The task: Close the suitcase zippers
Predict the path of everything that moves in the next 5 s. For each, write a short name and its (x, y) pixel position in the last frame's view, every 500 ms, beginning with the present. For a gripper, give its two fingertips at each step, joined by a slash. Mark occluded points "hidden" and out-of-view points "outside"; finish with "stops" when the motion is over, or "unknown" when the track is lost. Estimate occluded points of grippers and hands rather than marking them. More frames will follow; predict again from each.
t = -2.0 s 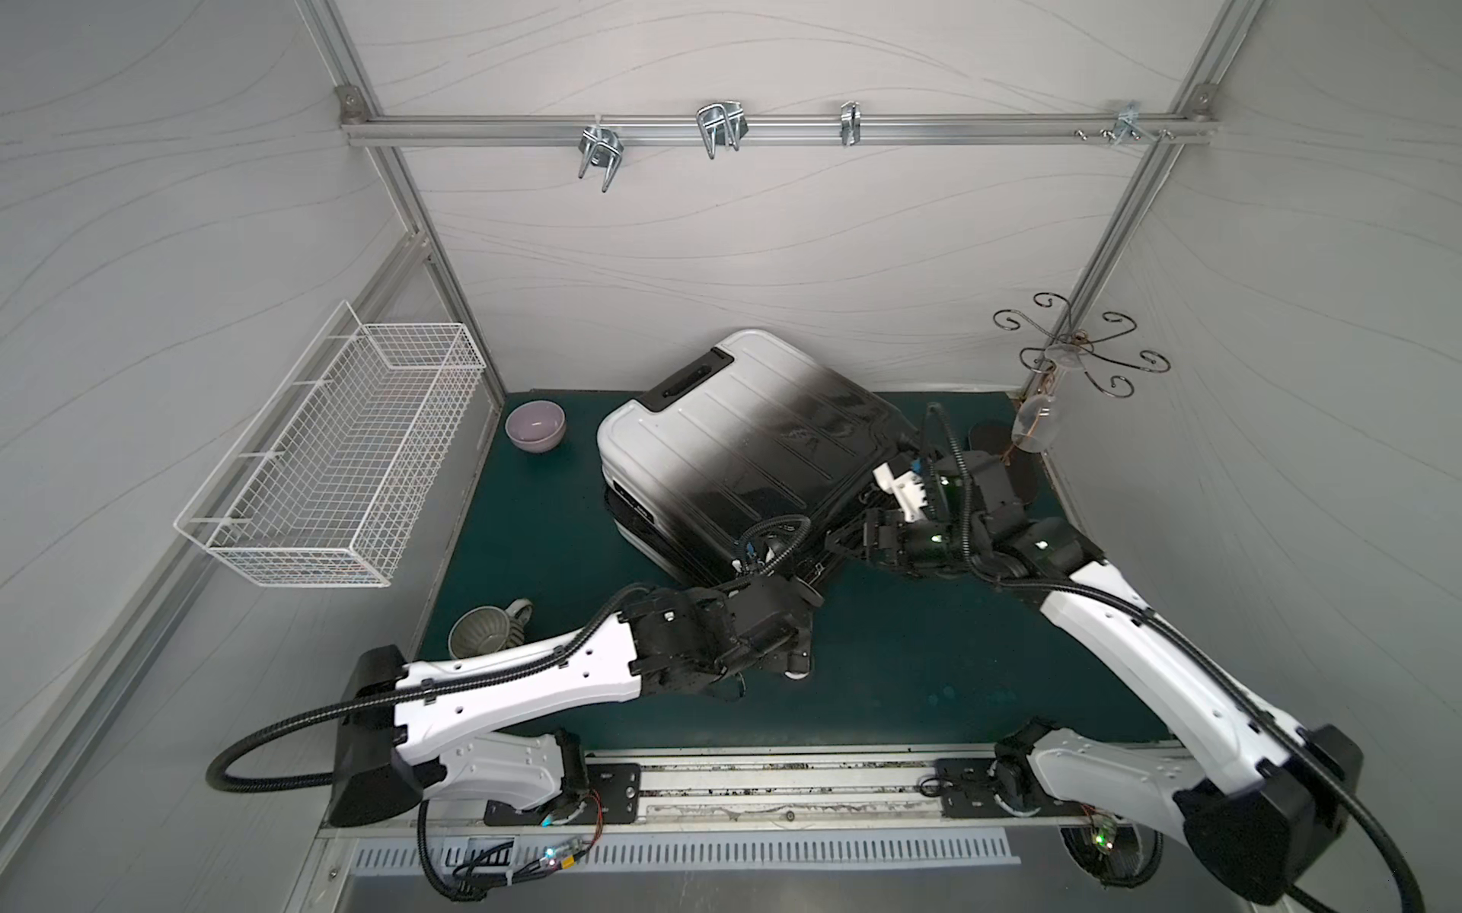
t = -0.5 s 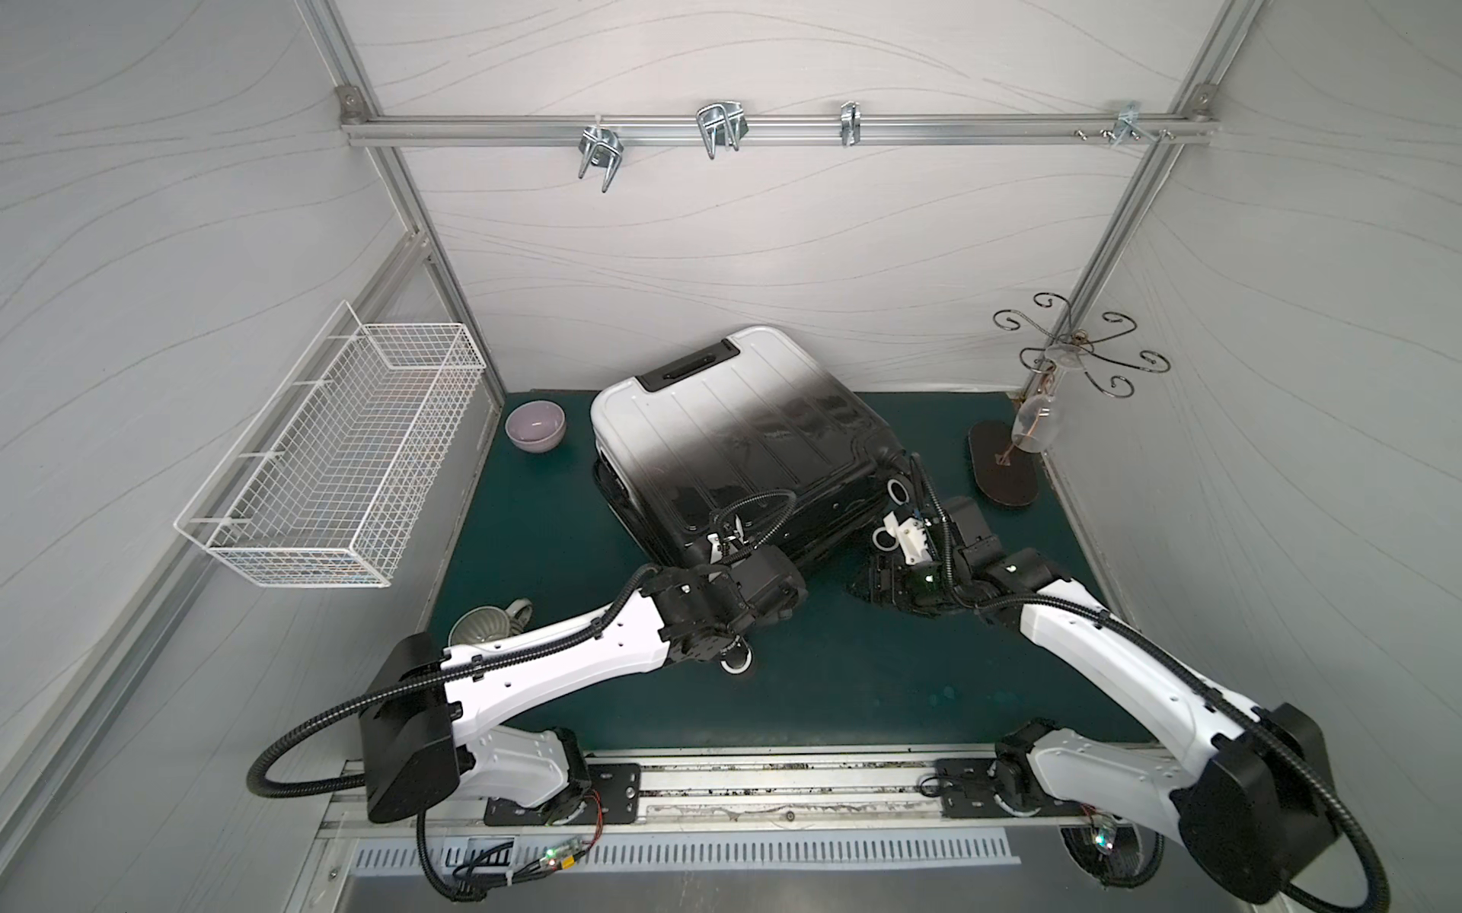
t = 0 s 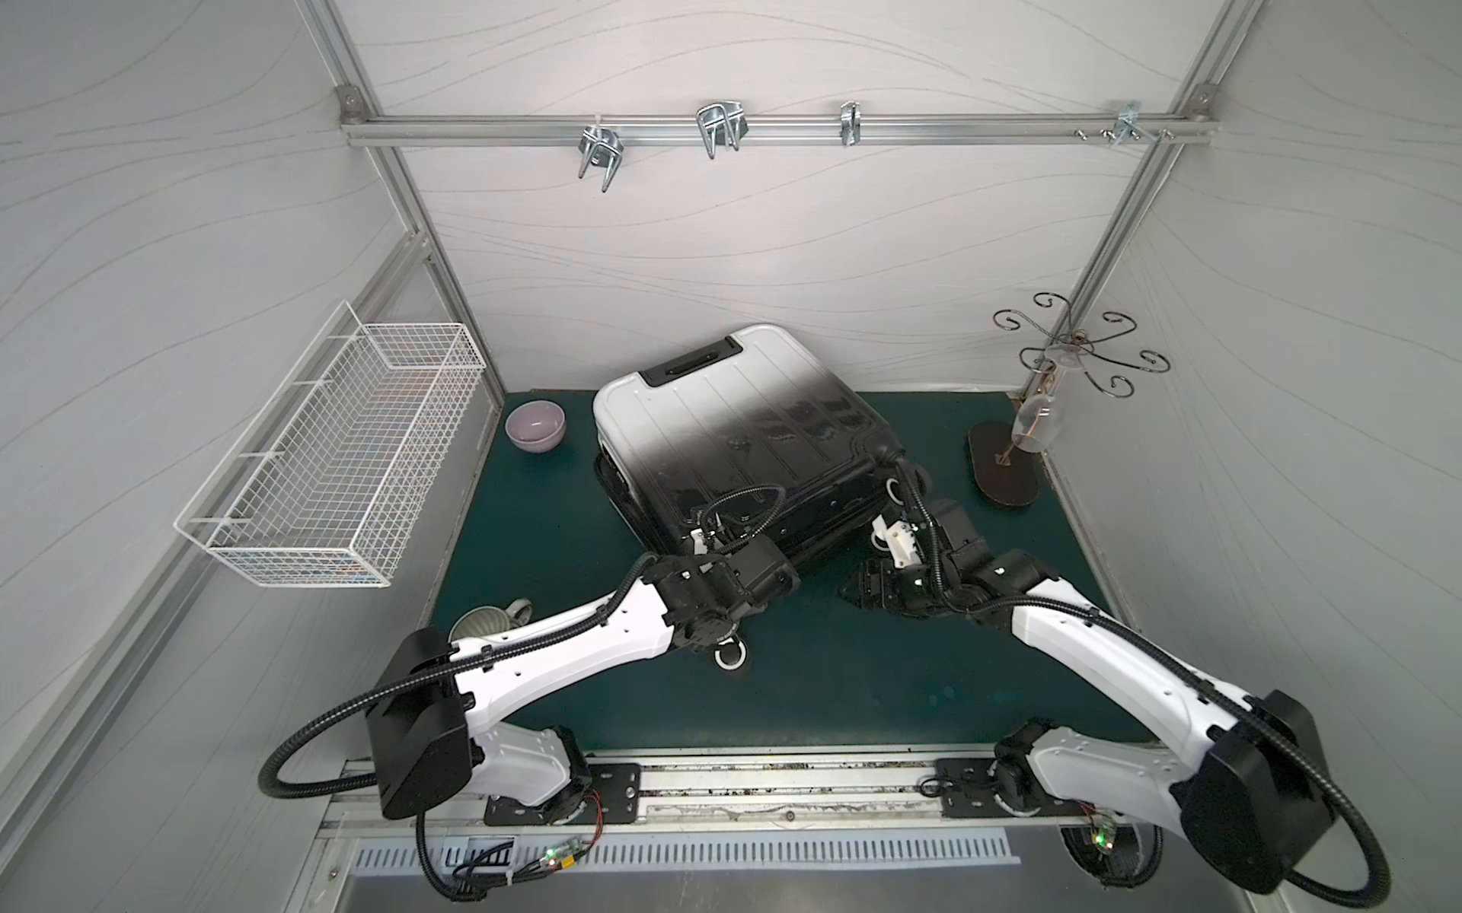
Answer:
white and black hard-shell suitcase: (749, 461) (761, 466) (800, 472) (794, 473) (786, 475) (782, 475) (773, 475) (764, 475) (758, 471) stops
left gripper: (770, 548)/(783, 559) (752, 548)/(761, 561) (749, 559)/(752, 580) (728, 557)/(728, 578) (710, 548)/(710, 568) (706, 553)/(708, 572) (695, 566)/(702, 582) (685, 579)/(696, 592) (679, 574)/(691, 587) (682, 556)/(692, 571) (693, 577)/(706, 588)
right gripper: (841, 587)/(843, 598) (834, 584)/(836, 598) (783, 609)/(783, 625) (829, 571)/(829, 592) (900, 528)/(901, 556) (888, 528)/(890, 553) (881, 524)/(884, 548) (874, 520)/(877, 544) (868, 507)/(870, 530) (863, 484)/(865, 509) (858, 491)/(861, 516)

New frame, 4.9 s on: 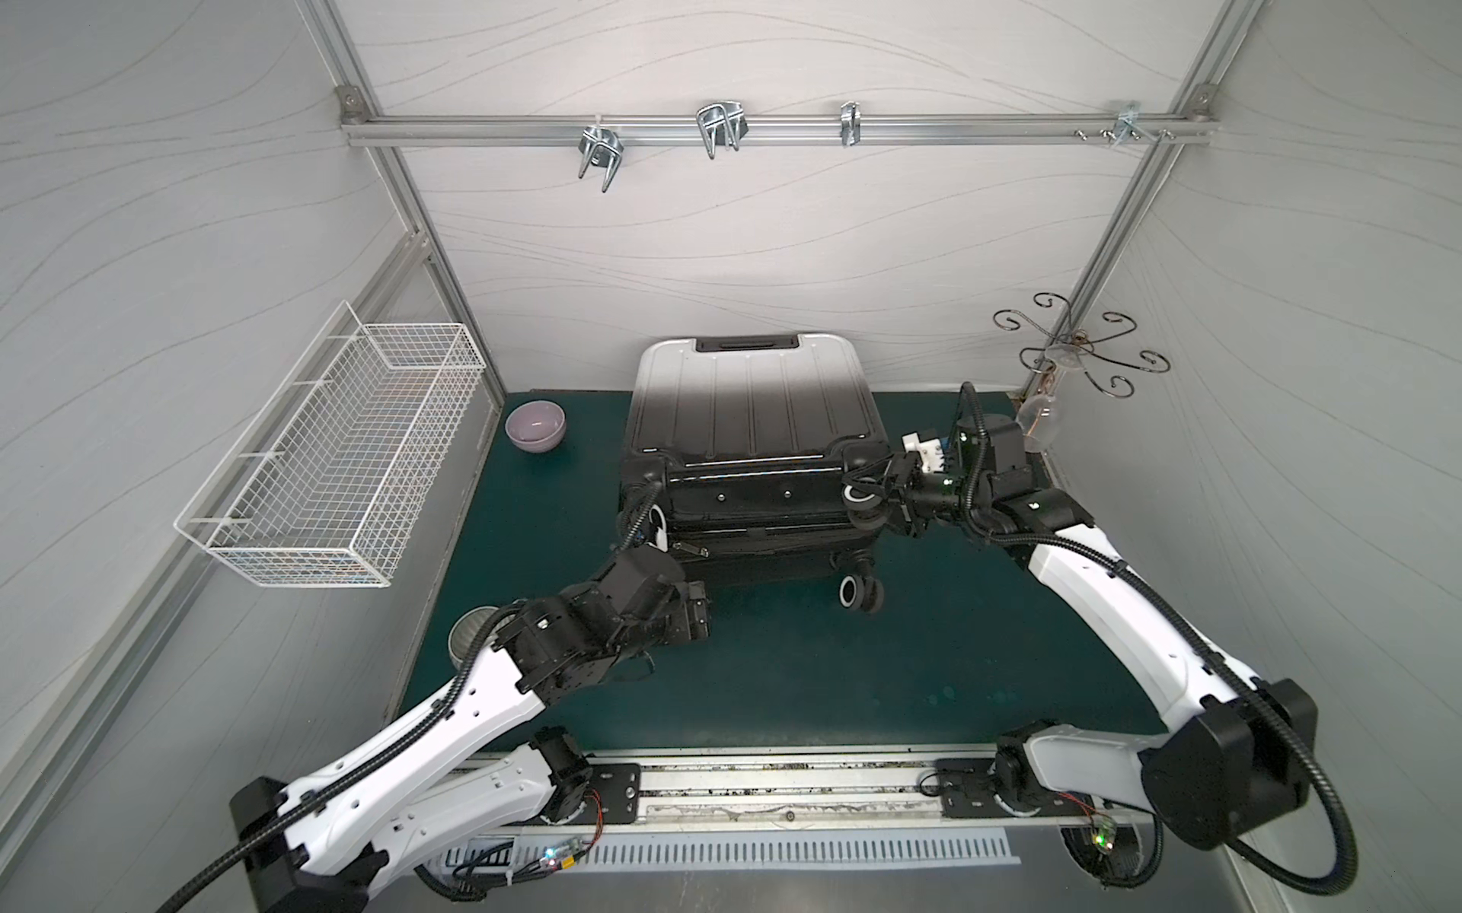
white and black hard-shell suitcase: (752, 461) (745, 472) (758, 472) (768, 474) (778, 473) (789, 470) (801, 465) stops
left gripper: (688, 580)/(701, 591) (715, 564)/(726, 575) (723, 557)/(735, 569) (707, 560)/(719, 570) (696, 562)/(707, 572) (691, 566)/(701, 576) (682, 574)/(690, 585) stops
right gripper: (861, 484)/(863, 509) (848, 520)/(850, 543) (854, 527)/(856, 550) (861, 532)/(863, 555) (866, 534)/(869, 557) (886, 529)/(889, 551) (916, 519)/(920, 540) (871, 521)/(876, 543) (723, 541)/(731, 560) (686, 545)/(695, 561) (693, 554)/(702, 572)

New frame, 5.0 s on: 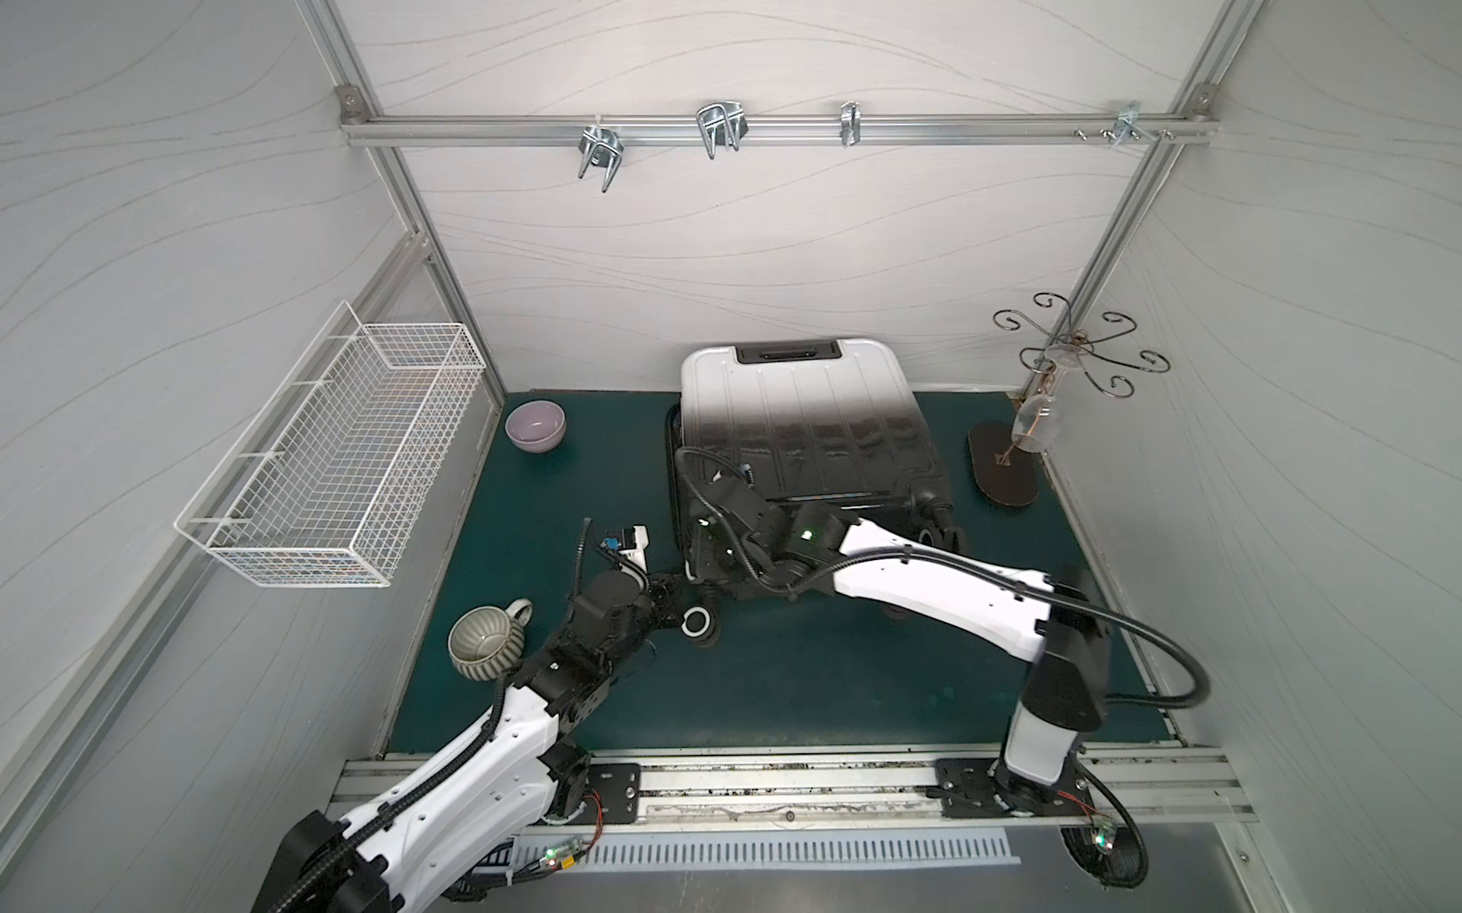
white and black hard-shell suitcase: (804, 466) (818, 472) (816, 481) (788, 495) (752, 475) (752, 463) (757, 467) (758, 468) (749, 470) stops
left gripper: (676, 580)/(683, 591) (724, 564)/(726, 575) (685, 538)/(689, 547) (640, 550)/(642, 561) (662, 587)/(672, 596) (708, 581)/(717, 590) (694, 525)/(697, 554) (655, 464)/(659, 489) (627, 454)/(629, 469) (610, 459)/(612, 470) (607, 464)/(609, 474)
right gripper: (694, 555)/(704, 573) (783, 571)/(786, 593) (862, 577)/(864, 602) (909, 571)/(911, 596) (909, 486)/(914, 507) (898, 479)/(902, 499) (901, 477)/(906, 501) (895, 535)/(898, 561) (872, 570)/(874, 595) (865, 568)/(867, 593) (860, 568)/(862, 593)

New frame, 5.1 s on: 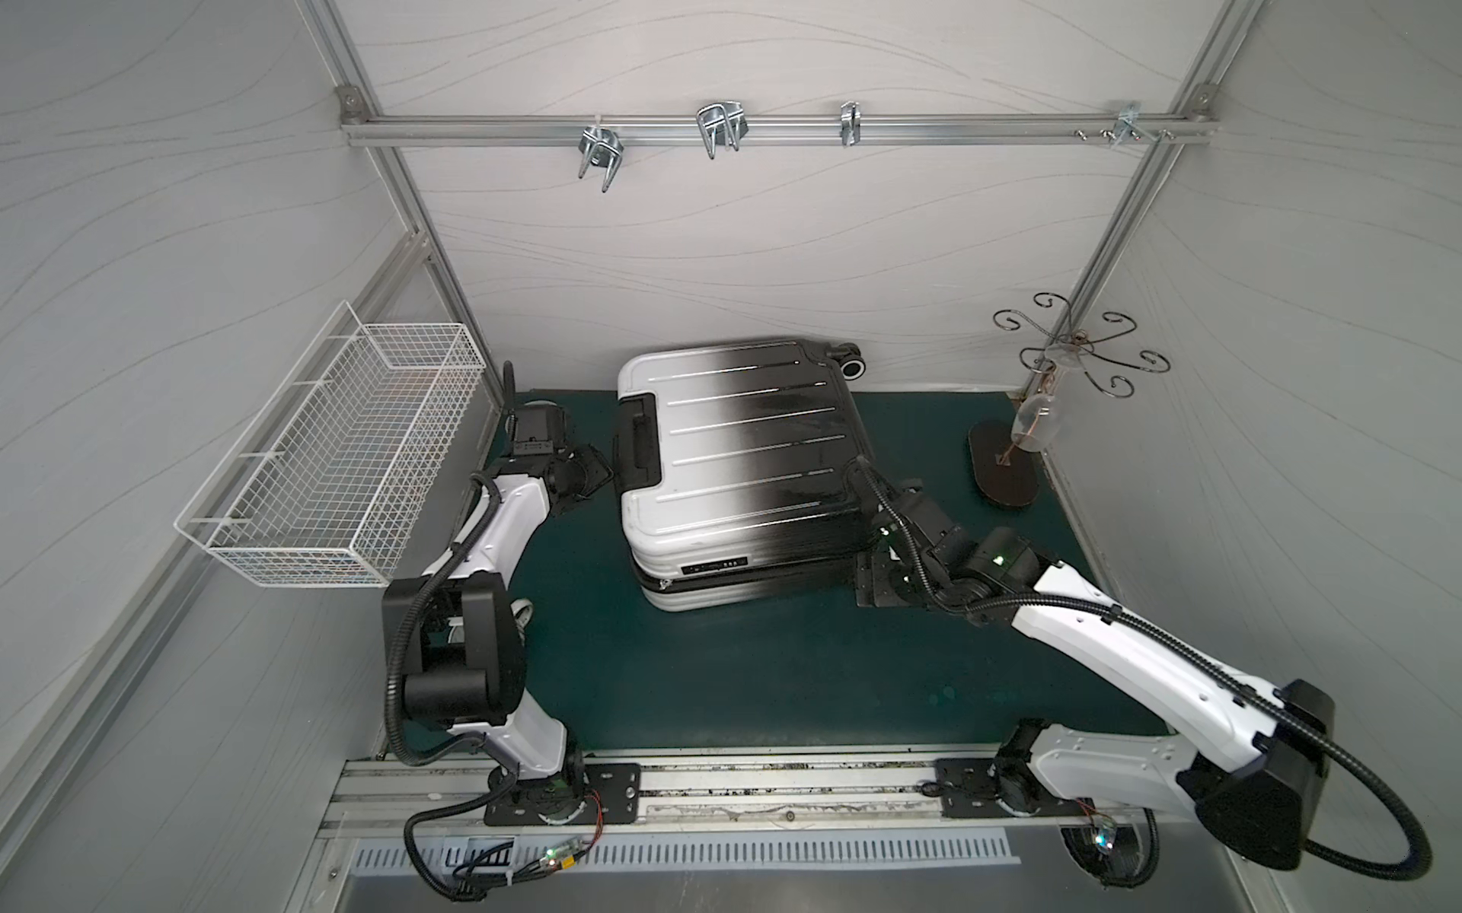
white and black hard-shell suitcase: (747, 470) (751, 466) (765, 466) (777, 464) (778, 461) (774, 461) (775, 459) (784, 468) (791, 472) (805, 464) (799, 456)
left gripper: (608, 466)/(610, 475) (621, 454)/(623, 465) (656, 493)/(660, 504) (692, 541)/(699, 551) (690, 542)/(697, 554) (659, 520)/(664, 534) (644, 509)/(651, 525) (624, 487)/(638, 512) (666, 435)/(671, 457) (702, 469)/(705, 493) (760, 559)/(754, 582)
right gripper: (859, 568)/(861, 593) (861, 563)/(863, 588) (875, 530)/(878, 549) (892, 520)/(895, 533) (885, 561)/(888, 576) (851, 561)/(855, 572) (866, 558)/(870, 569) (886, 570)/(888, 579) (900, 568)/(902, 577) (928, 542)/(930, 553) (922, 525)/(925, 536)

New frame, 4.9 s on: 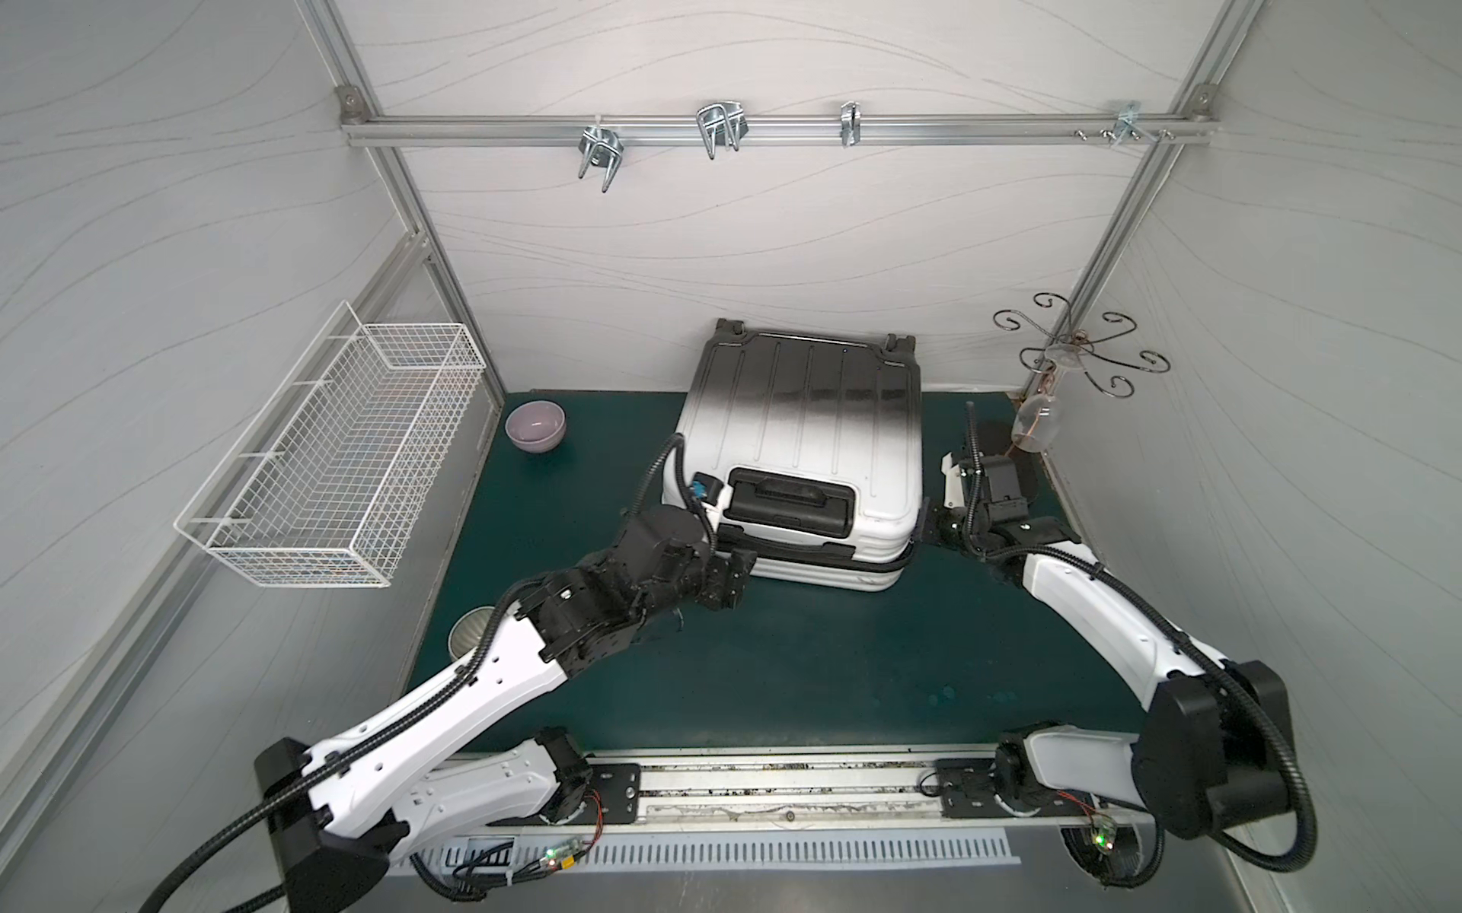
white and black hard-shell suitcase: (800, 456) (793, 456) (788, 452) (788, 450) (780, 450) stops
left gripper: (749, 559)/(742, 584) (829, 555)/(831, 568) (838, 548)/(841, 561) (836, 531)/(835, 546) (825, 521)/(819, 542) (812, 514)/(800, 540) (786, 507)/(770, 536) (802, 514)/(788, 536) (812, 503)/(817, 535) (816, 504)/(825, 537) (822, 510)/(830, 538)
right gripper: (923, 525)/(925, 536) (918, 525)/(921, 536) (909, 525)/(911, 534) (911, 523)/(913, 532) (902, 523)/(905, 532) (891, 523)/(893, 532) (890, 524)/(892, 533) (897, 525)/(899, 534) (896, 532)/(898, 541) stops

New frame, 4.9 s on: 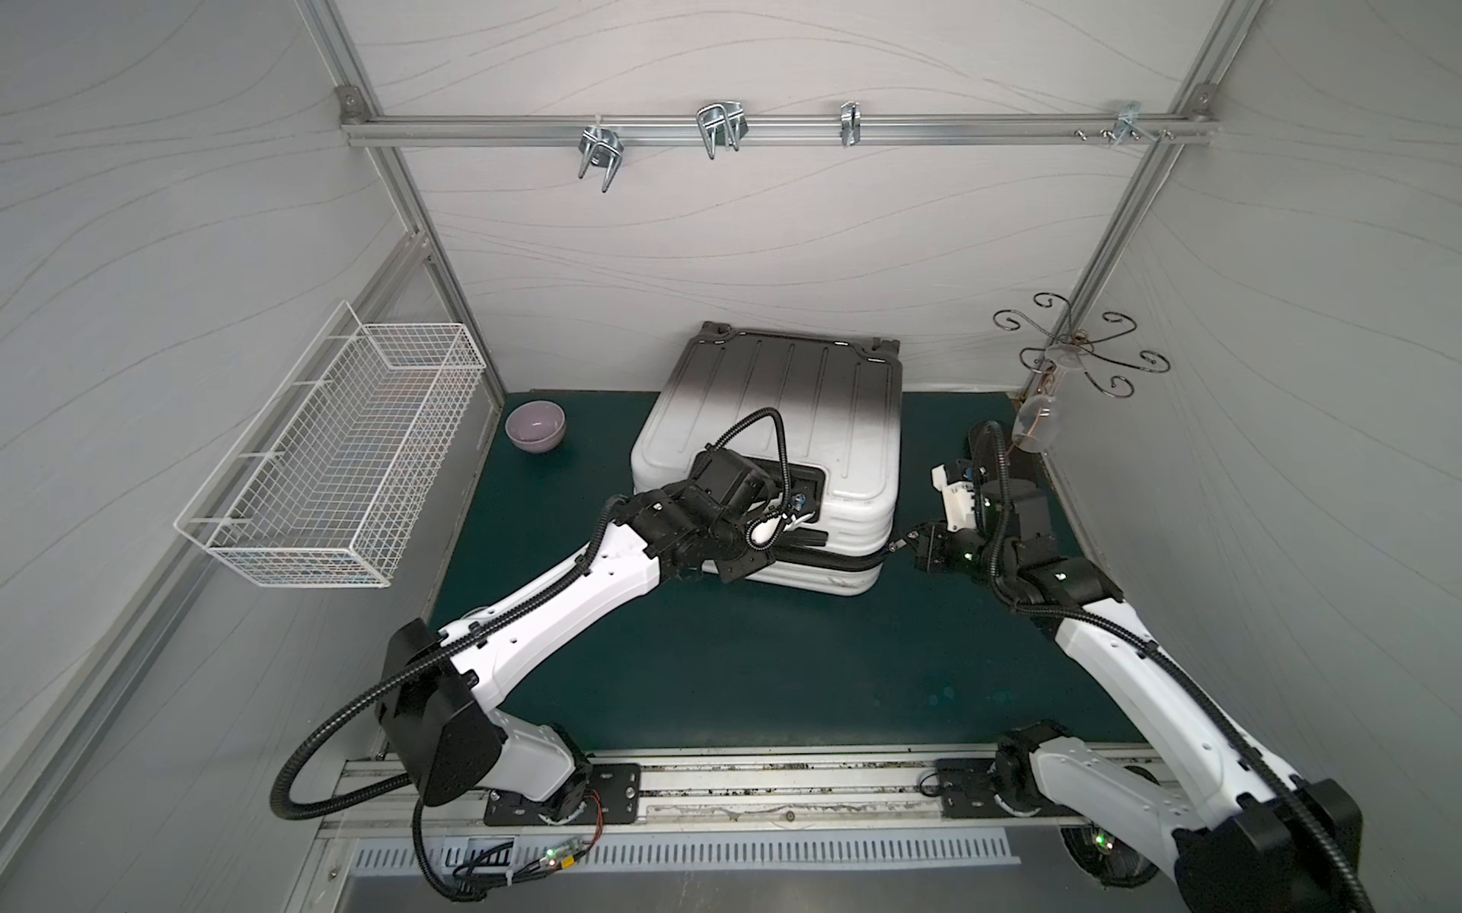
white and black hard-shell suitcase: (770, 459) (780, 452) (788, 447) (800, 450) (818, 447) (825, 445) (783, 456) (778, 456) (777, 458) (743, 462) (731, 463)
left gripper: (818, 509)/(827, 539) (832, 512)/(837, 537) (844, 513)/(846, 536) (859, 493)/(863, 527) (880, 493)/(884, 525) (900, 477)/(907, 511) (898, 477)/(891, 511) (896, 482)/(887, 515) (892, 476)/(886, 509) (831, 498)/(838, 527) (714, 496)/(713, 524)
right gripper: (895, 539)/(898, 548) (903, 536)/(905, 545) (909, 534)/(911, 543) (923, 539)/(923, 548) (863, 552)/(857, 559) (770, 559)/(761, 566) (717, 598)/(708, 607) (696, 602)/(686, 613) (685, 665)/(679, 678) (762, 632)/(769, 664) (836, 505)/(846, 533)

